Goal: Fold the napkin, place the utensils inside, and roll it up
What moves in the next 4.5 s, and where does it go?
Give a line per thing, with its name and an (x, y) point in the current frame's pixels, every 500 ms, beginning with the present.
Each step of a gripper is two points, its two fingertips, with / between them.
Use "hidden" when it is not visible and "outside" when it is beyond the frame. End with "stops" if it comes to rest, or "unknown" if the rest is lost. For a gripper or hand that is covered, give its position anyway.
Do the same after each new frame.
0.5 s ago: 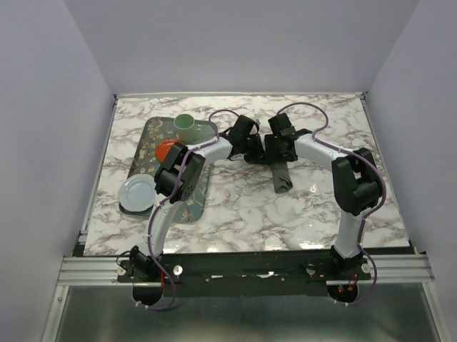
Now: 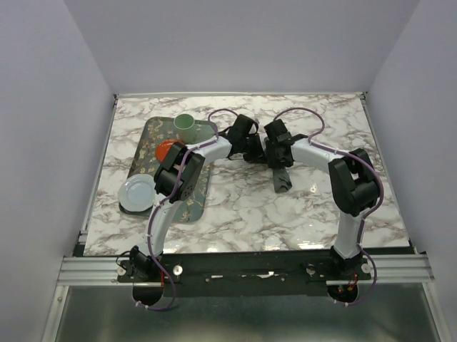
robot's left gripper: (267, 161)/(267, 161) (270, 157)/(270, 157) (275, 154)/(275, 154) (271, 155)/(271, 155) (268, 150)/(268, 150) (274, 151)/(274, 151) (272, 151)/(272, 151) (252, 143)/(255, 142) (252, 141)/(257, 141) (245, 124)/(256, 127)
robot's right gripper: (274, 166)/(284, 165) (276, 164)/(281, 164) (277, 162)/(282, 163) (278, 162)/(283, 163) (278, 162)/(283, 163) (277, 162)/(283, 163) (274, 160)/(286, 163) (275, 161)/(289, 164) (292, 145)/(312, 147) (322, 153)/(347, 156)

